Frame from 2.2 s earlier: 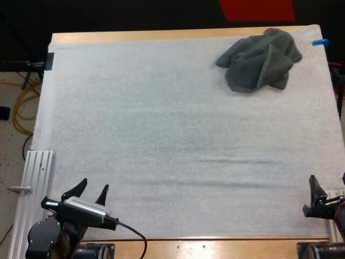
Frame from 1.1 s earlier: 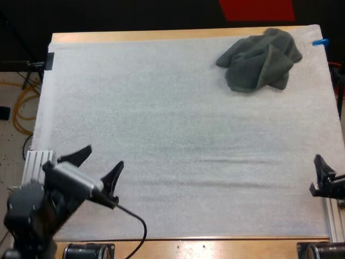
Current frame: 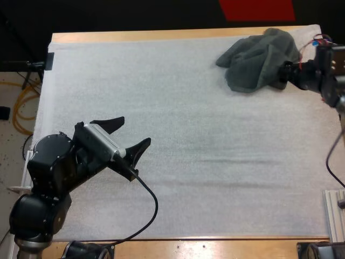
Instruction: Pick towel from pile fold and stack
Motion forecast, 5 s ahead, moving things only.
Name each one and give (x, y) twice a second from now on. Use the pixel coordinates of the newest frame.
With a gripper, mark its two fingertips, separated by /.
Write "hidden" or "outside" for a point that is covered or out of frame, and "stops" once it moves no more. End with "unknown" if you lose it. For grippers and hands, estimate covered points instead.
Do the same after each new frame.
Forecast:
dark gray towel: (259, 67) (259, 62) (260, 56) (266, 53) (291, 72) (269, 132) (230, 151) (211, 155) (204, 159) stops
robot's left gripper: (125, 122)/(149, 139) (126, 122)/(149, 138) (126, 121)/(149, 137) (126, 116)/(149, 134) (125, 121)/(148, 138) (122, 143)/(145, 158) (122, 143)/(145, 158) (122, 149)/(145, 163) (121, 155)/(144, 170) stops
robot's right gripper: (282, 71)/(308, 68) (264, 71)/(284, 77) (263, 63)/(265, 64) (269, 26)/(270, 25) (294, 49)/(295, 49) (273, 122)/(274, 122) (213, 136)/(218, 132) (193, 143)/(213, 118) (226, 143)/(249, 121) (227, 158)/(248, 141) (235, 154)/(239, 151)

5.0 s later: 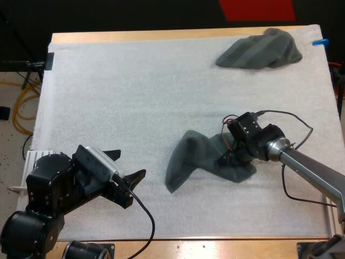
dark gray towel: (206, 159) (237, 123) (284, 88) (209, 147) (183, 174) (181, 178) (181, 178) (185, 172) (206, 144) (226, 116) (225, 122)
robot's left gripper: (121, 155)/(144, 170) (121, 155)/(144, 170) (121, 155)/(144, 170) (121, 155)/(144, 170) (121, 155)/(144, 170) (121, 166)/(143, 180) (120, 167)/(143, 182) (124, 176)/(145, 189) (125, 181)/(146, 193) stops
robot's right gripper: (235, 154)/(239, 151) (273, 89)/(274, 89) (254, 101)/(255, 101) (176, 168)/(176, 167) (162, 191)/(173, 163) (200, 175)/(217, 157) (201, 196)/(217, 189) (194, 188)/(202, 187) (193, 171)/(194, 171) (215, 87)/(216, 87) (236, 67)/(236, 66)

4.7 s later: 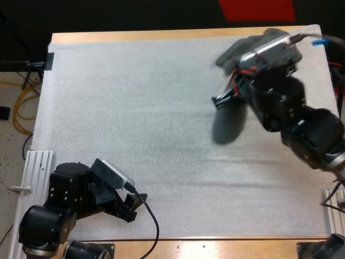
dark gray towel: (234, 105) (220, 133) (211, 152) (203, 168) (199, 179) stops
robot's left gripper: (125, 181)/(146, 193) (120, 178)/(142, 191) (115, 176)/(138, 189) (115, 175)/(138, 188) (120, 152)/(144, 164) (132, 142)/(154, 151) (132, 141)/(154, 151) (132, 142)/(154, 151) (139, 142)/(160, 151) (162, 134)/(182, 144) (171, 133)/(190, 139)
robot's right gripper: (238, 59)/(238, 59) (213, 104)/(213, 104) (164, 186)/(164, 185) (161, 210)/(173, 187) (204, 135)/(228, 119) (248, 124)/(270, 120) (250, 141)/(264, 137) (245, 151)/(257, 147) (253, 150)/(253, 150) stops

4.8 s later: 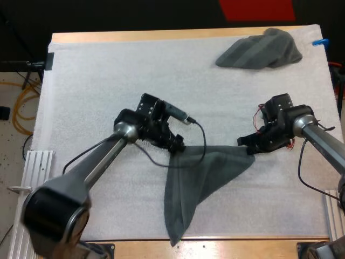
dark gray towel: (199, 179) (199, 179) (199, 179) (197, 161) (186, 151) (169, 160) (169, 166) (152, 156) (132, 147) stops
robot's left gripper: (169, 132)/(189, 140) (170, 139)/(189, 145) (188, 149)/(196, 152) (191, 143)/(192, 144) (177, 102)/(178, 103) (173, 124)/(174, 125) (169, 137)/(170, 138) (129, 111)/(130, 112) (78, 79)/(101, 85) (78, 111)/(102, 114) (75, 148)/(98, 150)
robot's right gripper: (253, 150)/(253, 150) (253, 150)/(253, 150) (253, 150)/(254, 150) (257, 146)/(257, 146) (272, 105)/(272, 105) (259, 117)/(259, 117) (257, 122)/(257, 122) (251, 134)/(255, 129) (236, 141)/(254, 125) (216, 141)/(231, 129) (192, 158)/(206, 148)

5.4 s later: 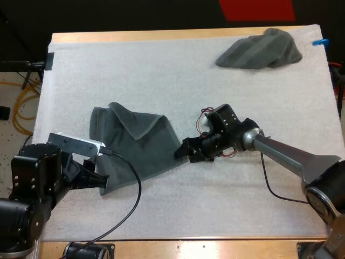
dark gray towel: (132, 147) (132, 147) (134, 146) (150, 150) (166, 154) (175, 156) (175, 156) (175, 156) (188, 149) (209, 136) (216, 148)
robot's left gripper: (71, 153)/(94, 155) (72, 154)/(95, 156) (72, 154)/(95, 156) (114, 158)/(132, 164) (154, 176)/(169, 188) (167, 185)/(182, 196) (164, 190)/(178, 200) (164, 193)/(176, 202) (174, 193)/(174, 193) (181, 136)/(182, 136) (179, 145)/(180, 145)
robot's right gripper: (179, 155)/(192, 153) (176, 152)/(184, 153) (193, 152)/(193, 152) (239, 156)/(239, 156) (244, 169)/(245, 168) (244, 169)/(244, 169) (244, 169)/(244, 169) (244, 169)/(244, 169) (244, 168)/(244, 168) (252, 115)/(252, 115) (255, 133)/(255, 133)

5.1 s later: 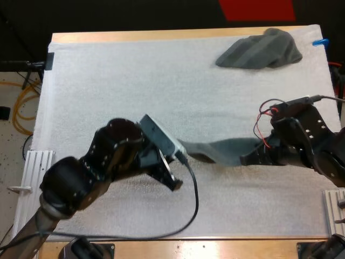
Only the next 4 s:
dark gray towel: (217, 152) (222, 173) (219, 189) (206, 170) (202, 160) (201, 158) (200, 156) (198, 154) (197, 152)
robot's left gripper: (182, 150)/(183, 151) (180, 169)/(181, 170) (184, 187)/(185, 188) (174, 146)/(175, 147) (170, 123)/(171, 124) (167, 123)/(168, 124) (158, 109)/(170, 117) (145, 79)/(160, 88) (110, 105)/(130, 112)
robot's right gripper: (258, 142)/(259, 142) (260, 162)/(260, 162) (257, 183)/(257, 183) (240, 133)/(240, 133) (235, 111)/(235, 111) (227, 115)/(227, 115) (217, 107)/(232, 105) (230, 85)/(248, 77) (250, 101)/(271, 89)

